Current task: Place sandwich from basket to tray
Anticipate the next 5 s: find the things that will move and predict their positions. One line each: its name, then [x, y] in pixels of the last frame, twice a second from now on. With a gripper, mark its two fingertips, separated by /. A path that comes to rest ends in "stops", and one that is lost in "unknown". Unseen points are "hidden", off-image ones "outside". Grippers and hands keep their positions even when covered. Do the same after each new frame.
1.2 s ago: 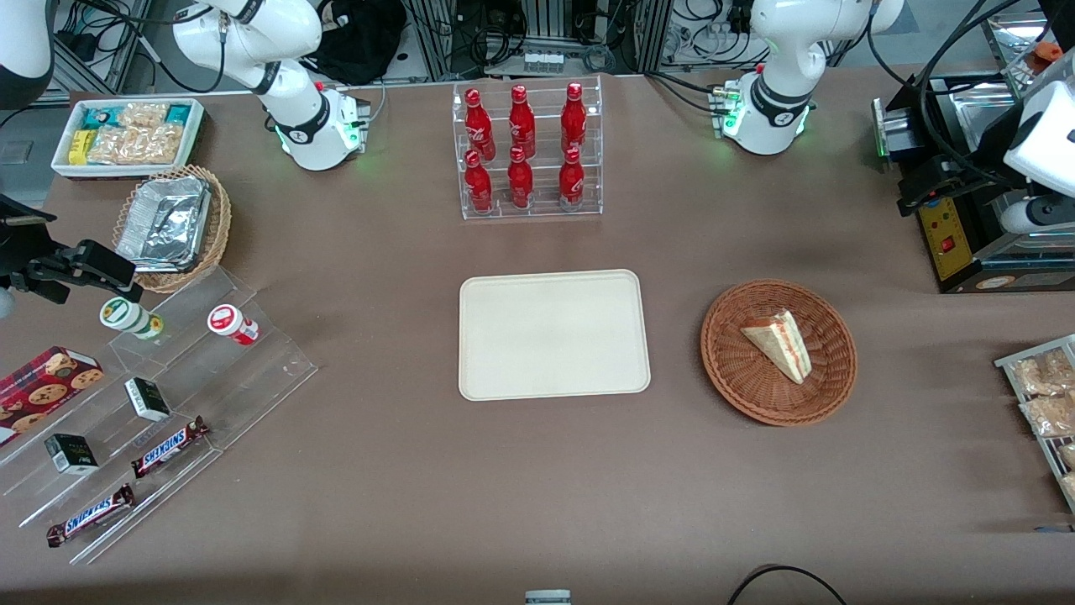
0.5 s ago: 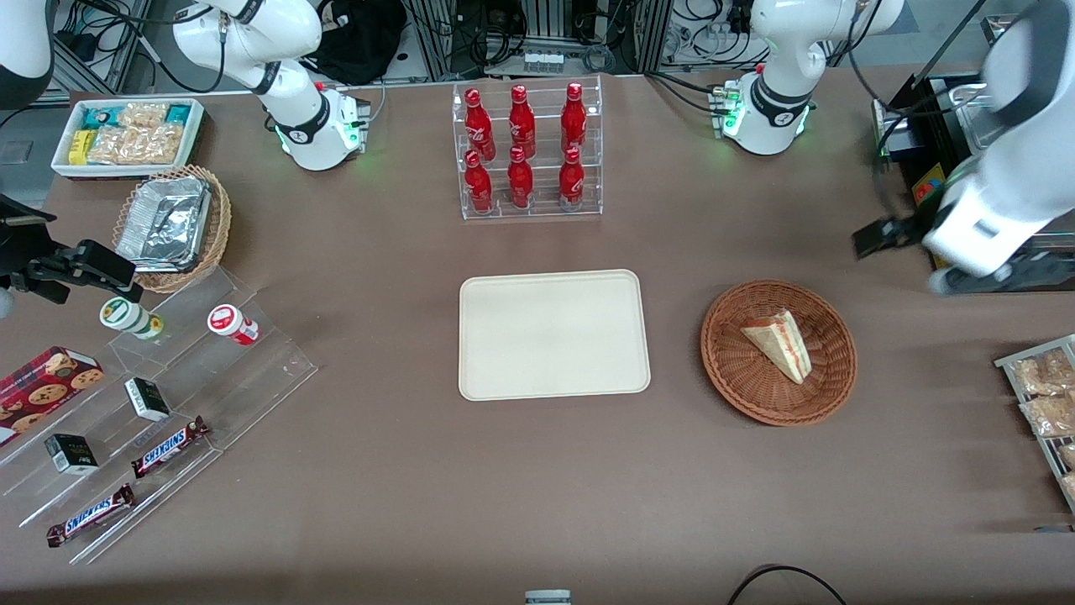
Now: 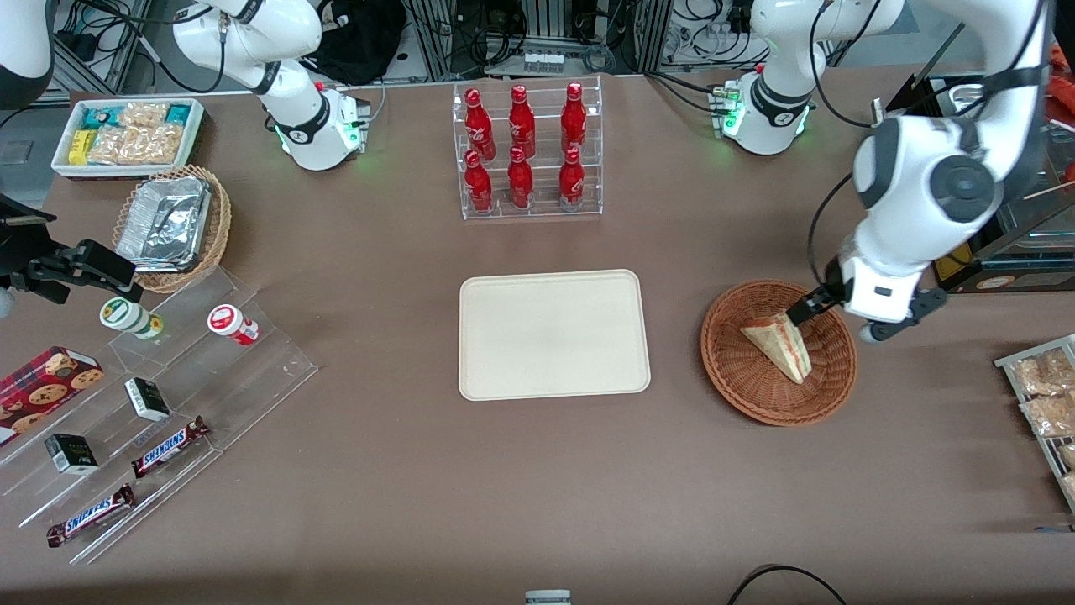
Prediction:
triangular sandwich: [779, 344] [779, 348] [780, 352] [782, 350] [775, 331] [691, 318] [629, 327] [566, 337] [557, 336] stops
gripper: [796, 321]/[837, 296] [774, 325]/[808, 297] [755, 347]/[786, 320] [765, 346]/[778, 335] [789, 311]/[795, 306] [685, 298]/[694, 295] [580, 294]/[588, 293] [558, 317]/[565, 317] [553, 318]/[562, 317] [535, 322]/[573, 318] [553, 319]/[603, 310]

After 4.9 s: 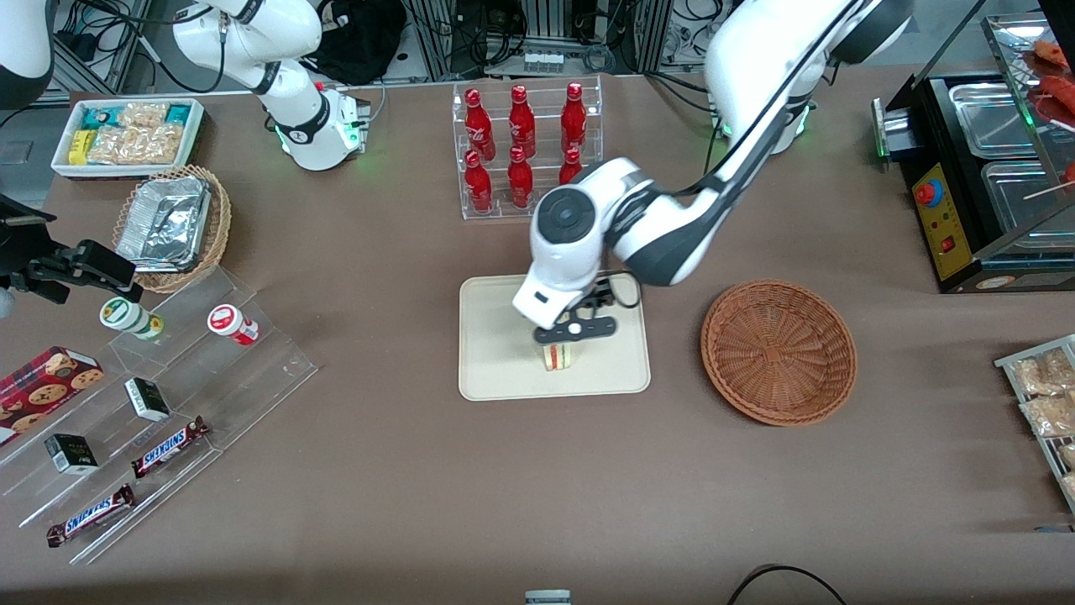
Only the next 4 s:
gripper: [545, 319]/[593, 311] [664, 310]/[718, 284] [811, 237]/[878, 213] [900, 156]/[976, 143] [940, 154]/[1018, 146] [926, 192]/[1005, 188] [922, 210]/[999, 205] [919, 196]/[994, 191] unknown

